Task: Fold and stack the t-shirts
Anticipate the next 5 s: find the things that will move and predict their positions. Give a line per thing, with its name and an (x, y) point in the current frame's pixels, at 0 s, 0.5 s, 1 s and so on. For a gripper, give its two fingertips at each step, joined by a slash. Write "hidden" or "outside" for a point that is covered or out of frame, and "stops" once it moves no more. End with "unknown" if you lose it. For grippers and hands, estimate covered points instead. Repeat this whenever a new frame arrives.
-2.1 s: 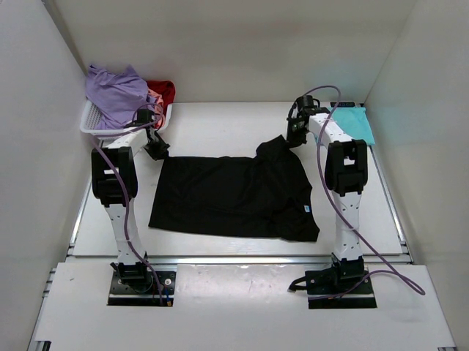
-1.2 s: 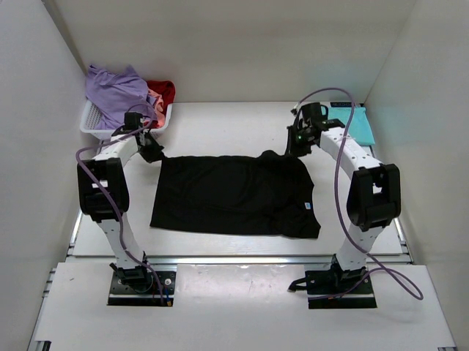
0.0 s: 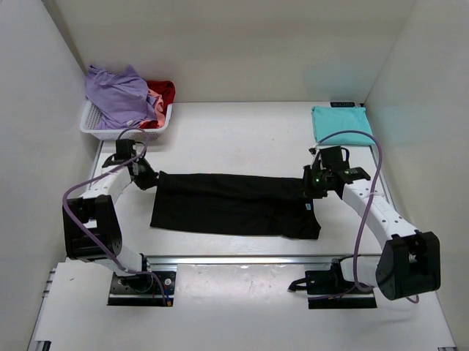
black t-shirt: (236, 205) (236, 206) (236, 207) (231, 202) (229, 197) (229, 196) (230, 195) (234, 187) (237, 179) stops
robot's left gripper: (160, 182)/(160, 182) (154, 189)/(161, 183) (182, 176)/(188, 173) (191, 197)/(195, 195) (205, 218)/(214, 214) (216, 160)/(224, 155) (232, 162)/(239, 158) (226, 152)/(233, 148) (224, 130)/(230, 124) (210, 175)/(222, 170) (196, 237)/(210, 232)
robot's right gripper: (298, 195)/(299, 196) (295, 213)/(305, 215) (287, 209)/(291, 209) (276, 203)/(279, 204) (258, 154)/(264, 155) (260, 152)/(264, 152) (229, 221)/(232, 221) (246, 207)/(250, 207) (246, 195)/(256, 193) (254, 197)/(269, 197) (261, 234)/(277, 235)

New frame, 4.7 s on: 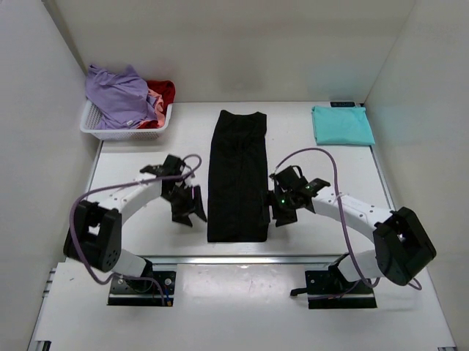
black t-shirt: (237, 178) (237, 178) (238, 180) (238, 187) (239, 174) (240, 163) (239, 160) (239, 160) (239, 160) (236, 179) (237, 196)
robot's left gripper: (193, 224)/(207, 220) (196, 232)/(210, 227) (208, 228)/(214, 226) (205, 236)/(205, 236) (215, 210)/(215, 210) (213, 165)/(213, 165) (211, 157)/(217, 152) (202, 176)/(209, 169) (209, 191)/(213, 189) (206, 226)/(206, 226) (207, 227)/(207, 227)
robot's right gripper: (259, 224)/(275, 224) (260, 233)/(274, 235) (262, 235)/(265, 235) (265, 244)/(267, 244) (265, 227)/(267, 227) (268, 177)/(269, 178) (263, 162)/(270, 164) (268, 180)/(280, 183) (259, 193)/(263, 195) (265, 225)/(267, 225) (271, 234)/(273, 234)

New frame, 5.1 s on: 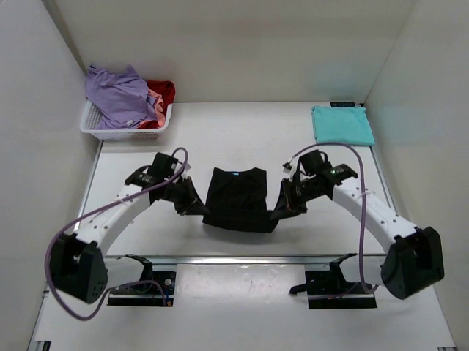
black t-shirt: (237, 201) (238, 185) (238, 184) (238, 184) (234, 184) (253, 164) (322, 124) (336, 124) (342, 117) (348, 118) (352, 119)
robot's left gripper: (209, 213)/(209, 213) (216, 161)/(218, 158) (206, 149)/(210, 143) (224, 158)/(228, 153) (219, 171)/(223, 167) (214, 170)/(220, 163) (212, 179)/(219, 172) (214, 190)/(221, 183) (215, 196)/(223, 190) (210, 198)/(226, 188) (200, 190)/(216, 179)
robot's right gripper: (271, 219)/(273, 219) (268, 170)/(272, 172) (269, 161)/(284, 168) (255, 184)/(275, 191) (241, 179)/(253, 187) (259, 165)/(261, 165) (331, 117)/(333, 117) (347, 125)/(349, 125) (358, 112)/(360, 112) (355, 106)/(381, 100) (294, 138)/(323, 135)

